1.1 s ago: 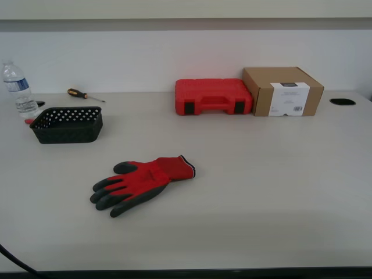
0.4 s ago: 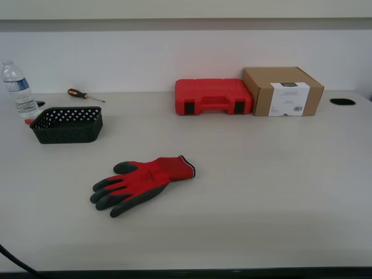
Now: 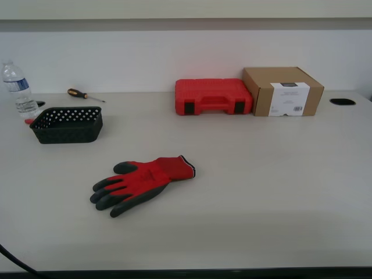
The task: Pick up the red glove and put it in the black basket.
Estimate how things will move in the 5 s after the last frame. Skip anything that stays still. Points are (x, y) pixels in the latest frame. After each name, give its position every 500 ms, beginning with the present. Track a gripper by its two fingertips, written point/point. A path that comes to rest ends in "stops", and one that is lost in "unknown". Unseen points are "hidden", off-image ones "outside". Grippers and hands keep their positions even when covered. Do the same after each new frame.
red and black work glove: (143, 182) (143, 182) (143, 182) (143, 182) (143, 182) (143, 182) (143, 182) (143, 182) (145, 184) (158, 162) (156, 124)
robot's left gripper: outside outside (64, 40)/(68, 39) (61, 88)/(80, 81) (101, 106)/(110, 103) (146, 121)/(163, 117) (155, 146)/(173, 144) (159, 163)/(173, 163) (157, 190)/(173, 189) (173, 174)/(173, 174) (165, 105)/(165, 105)

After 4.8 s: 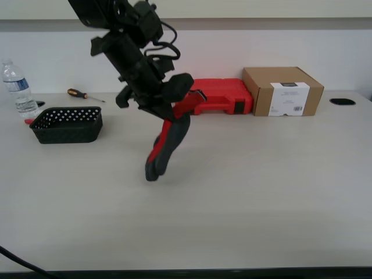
red and black work glove: (173, 133) (123, 104) (85, 91) (66, 99) (70, 106) (80, 112) (83, 113) stops
robot's left gripper: (175, 121)/(175, 121) (127, 94)/(127, 94) (71, 68)/(71, 68) (51, 59)/(54, 59) (45, 54)/(55, 54) (19, 16)/(50, 10) outside outside outside outside outside

